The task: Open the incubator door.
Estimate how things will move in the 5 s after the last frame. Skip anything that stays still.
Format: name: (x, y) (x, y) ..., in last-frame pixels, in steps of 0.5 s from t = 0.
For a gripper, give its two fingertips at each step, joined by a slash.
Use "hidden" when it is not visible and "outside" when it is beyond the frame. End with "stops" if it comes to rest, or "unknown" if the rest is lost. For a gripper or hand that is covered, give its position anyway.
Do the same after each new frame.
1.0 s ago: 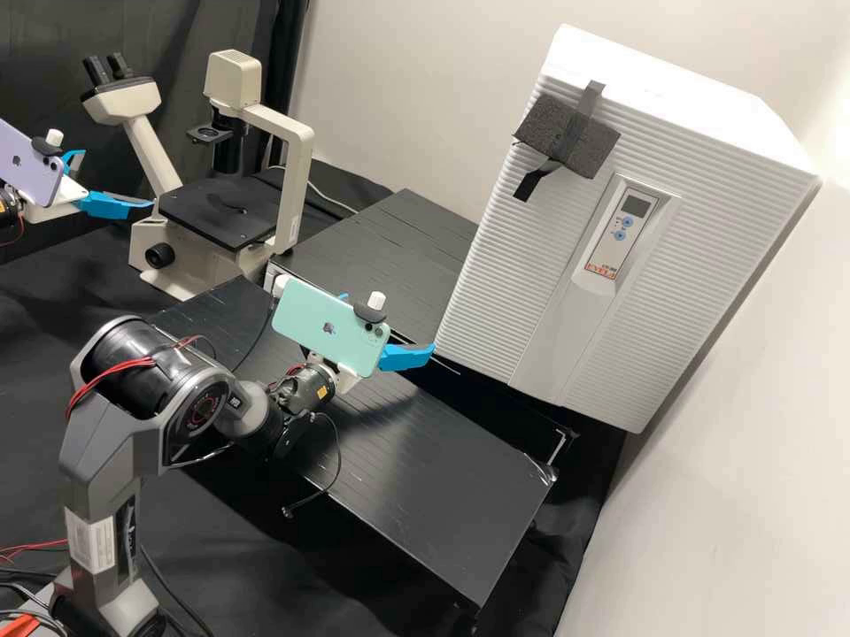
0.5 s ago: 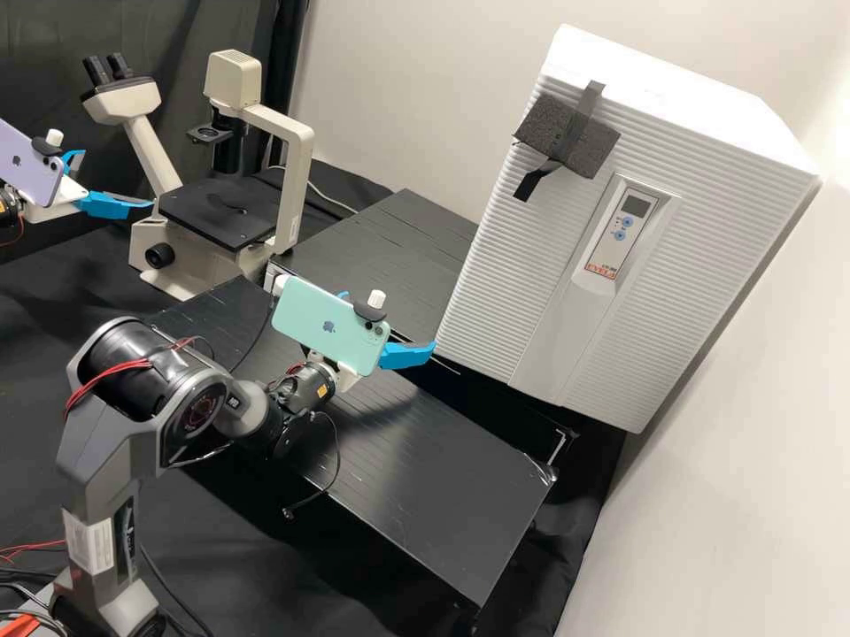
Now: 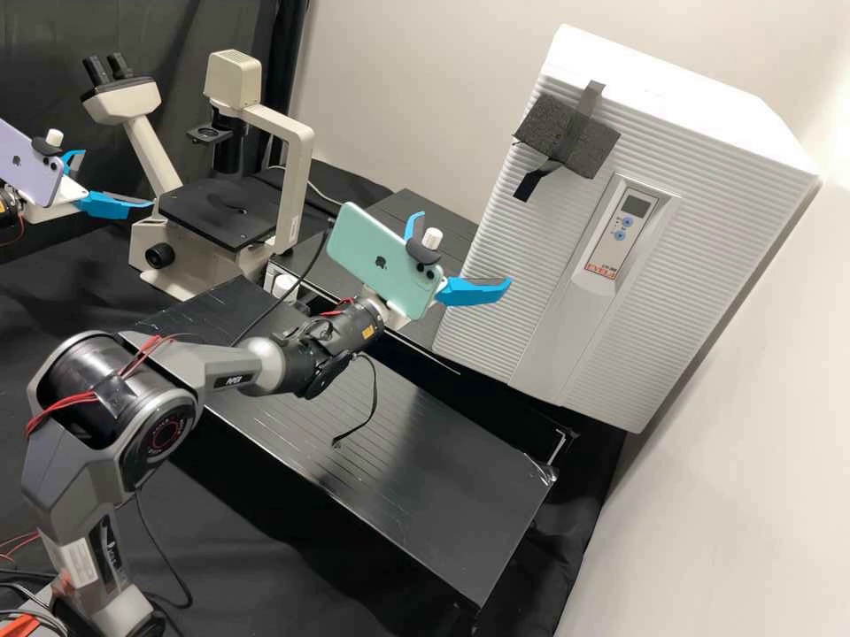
white ribbed incubator door: (612, 252) (612, 252) (612, 252) (612, 252) (612, 252) (612, 252) (612, 253) (614, 256) (619, 270) (630, 288) (639, 298)
robot's right gripper: (506, 284)/(421, 217) (530, 272)/(480, 224) (535, 283)/(486, 232) (532, 278)/(481, 229) (529, 274)/(477, 226) (528, 273)/(475, 225) (528, 277)/(473, 231) (523, 288)/(466, 240) (516, 309)/(458, 250) (498, 290)/(433, 225) (498, 311)/(409, 235)

